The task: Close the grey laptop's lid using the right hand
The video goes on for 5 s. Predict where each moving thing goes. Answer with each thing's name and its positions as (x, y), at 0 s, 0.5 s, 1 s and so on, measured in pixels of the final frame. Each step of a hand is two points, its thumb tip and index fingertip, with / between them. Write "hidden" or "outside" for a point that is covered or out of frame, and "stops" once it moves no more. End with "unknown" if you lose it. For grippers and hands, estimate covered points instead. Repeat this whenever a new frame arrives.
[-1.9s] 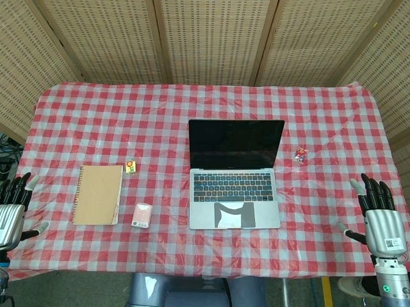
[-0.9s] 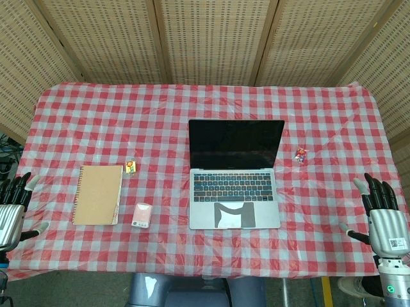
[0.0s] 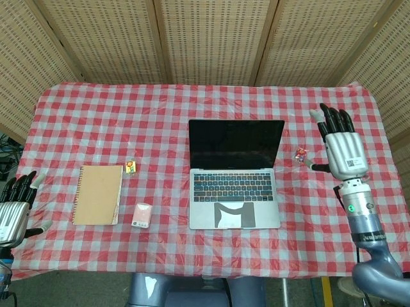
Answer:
grey laptop: (235, 174) (235, 174) (235, 174) (235, 174) (235, 174) (235, 174) (235, 174) (235, 175) (235, 178) (235, 182) (236, 185)
left robot hand: (51, 223)/(44, 175) (53, 223)/(47, 175) (55, 223)/(50, 176) (56, 223)/(52, 177) (57, 224)/(53, 177) (59, 225)/(56, 178) (60, 226)/(58, 179) (62, 227)/(60, 181) (64, 228)/(63, 182) (65, 230)/(66, 183) (67, 231)/(68, 184)
right robot hand: (306, 161)/(311, 111) (285, 111)/(277, 93) (273, 107)/(265, 95) (263, 106)/(257, 99) (253, 108)/(248, 104) (248, 110)/(245, 112) (245, 112)/(243, 117) (242, 114)/(241, 120) (240, 118)/(239, 124) (240, 122)/(239, 129) (241, 127)/(241, 133)

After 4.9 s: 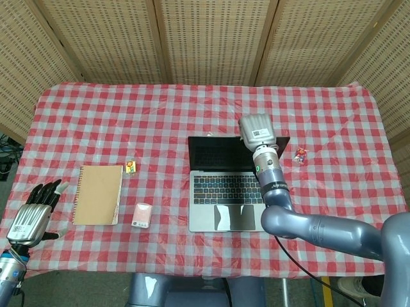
grey laptop: (236, 184) (235, 189) (235, 194) (235, 199) stops
left robot hand: (67, 231)/(68, 184) (67, 232)/(70, 184) (68, 233)/(70, 185) (68, 233)/(71, 185) (69, 233)/(72, 186) (70, 234)/(72, 187) (71, 235)/(73, 188) stops
right robot hand: (242, 125)/(241, 132) (240, 132)/(240, 139) (239, 144)/(239, 150) (239, 155)/(238, 160) (237, 166)/(235, 170) (233, 174)/(232, 177) (232, 180)/(230, 180) (234, 184)/(232, 183) (241, 190)/(240, 189) (246, 195)/(245, 193) (247, 199)/(247, 196)

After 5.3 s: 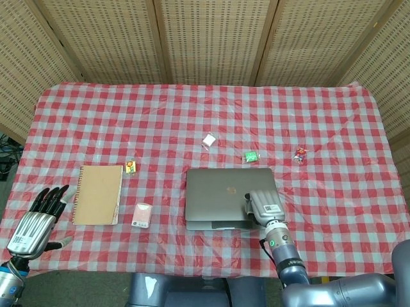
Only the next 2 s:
right robot hand: (248, 201)/(247, 198) (247, 205)/(247, 201) (247, 211)/(248, 205) (249, 212)/(249, 206) (261, 200)/(252, 182)

